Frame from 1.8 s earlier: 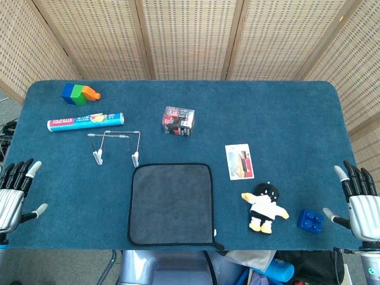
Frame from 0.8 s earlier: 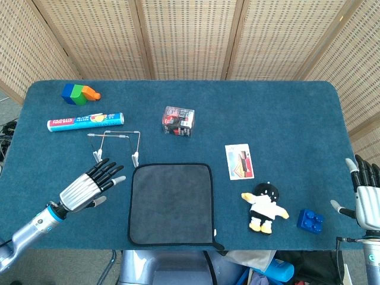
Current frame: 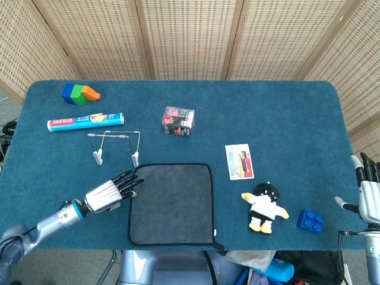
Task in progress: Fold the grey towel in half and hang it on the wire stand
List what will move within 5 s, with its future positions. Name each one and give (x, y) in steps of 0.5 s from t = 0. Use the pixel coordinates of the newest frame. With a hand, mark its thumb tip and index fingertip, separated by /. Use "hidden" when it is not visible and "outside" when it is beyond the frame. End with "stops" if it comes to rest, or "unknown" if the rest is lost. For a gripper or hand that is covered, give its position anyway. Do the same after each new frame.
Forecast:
grey and blue towel: (172, 204) (172, 204) (172, 204) (172, 204) (172, 204) (172, 204) (173, 205) (179, 205) (185, 204) (188, 204) (190, 204)
left robot hand: (119, 205)/(135, 194) (129, 203)/(143, 194) (129, 202)/(142, 194) (134, 201)/(145, 196) (134, 200)/(145, 195) (138, 199)/(145, 196) (140, 198)/(145, 196) (164, 196)/(170, 195) (186, 194)/(192, 193) (195, 194)/(201, 193) (198, 197)/(215, 191)
right robot hand: (336, 197)/(352, 156) (338, 197)/(355, 156) (340, 197)/(359, 156) stops

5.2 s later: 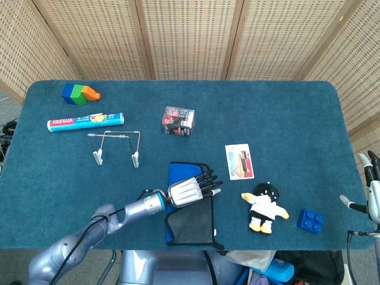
left robot hand: (199, 198)/(220, 190) (189, 199)/(217, 188) (164, 203)/(178, 197) (159, 214)/(174, 209) (164, 220)/(182, 215) (166, 223)/(182, 218) (162, 222)/(177, 217) (167, 225)/(185, 220) (173, 226)/(183, 222) (185, 226)/(192, 224) (202, 231)/(209, 230)

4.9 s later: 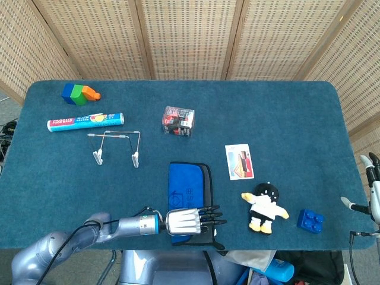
left robot hand: (201, 230)/(208, 229) (208, 233)/(215, 233) (213, 235)/(234, 230) (205, 213)/(236, 199) (196, 210)/(231, 194) (191, 188)/(218, 165) (186, 172)/(203, 146) (179, 167)/(187, 145) (176, 169)/(182, 148) (172, 172)/(176, 154) (170, 172)/(175, 154)

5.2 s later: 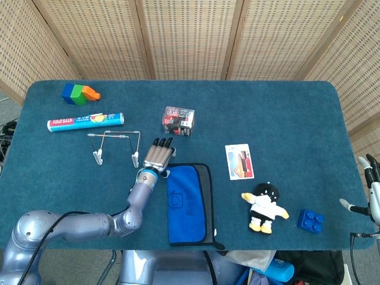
grey and blue towel: (190, 204) (190, 204) (190, 205) (191, 205) (191, 204) (187, 187) (178, 153) (155, 122) (126, 106) (115, 113) (107, 121)
left robot hand: (169, 172)/(174, 154) (172, 173)/(176, 160) (172, 174)/(175, 164) (172, 175)/(175, 166) (175, 171)/(178, 162) (174, 153)/(176, 145) (163, 126)/(165, 117) (135, 104)/(136, 95) (104, 91)/(104, 82) (88, 99)/(89, 90) (77, 112)/(79, 103)
right robot hand: (341, 199)/(359, 157) (341, 199)/(360, 157) (340, 199)/(359, 157) (341, 200)/(359, 157) (341, 200)/(361, 157) (341, 200)/(361, 157) (341, 199)/(360, 157) (339, 199)/(357, 157) (336, 201)/(353, 158) (334, 202)/(350, 159) (332, 204)/(347, 161)

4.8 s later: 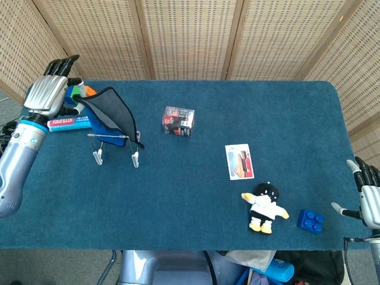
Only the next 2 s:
grey and blue towel: (110, 118) (102, 126) (101, 134) (105, 145) (109, 149)
left robot hand: (82, 105)/(83, 96) (70, 122)/(72, 113) (71, 139)/(75, 130) (83, 159)/(88, 152) (92, 177)/(104, 165)
right robot hand: (332, 204)/(348, 160) (331, 205)/(346, 162) (330, 206)/(344, 163) (328, 208)/(342, 164) (328, 209)/(341, 166)

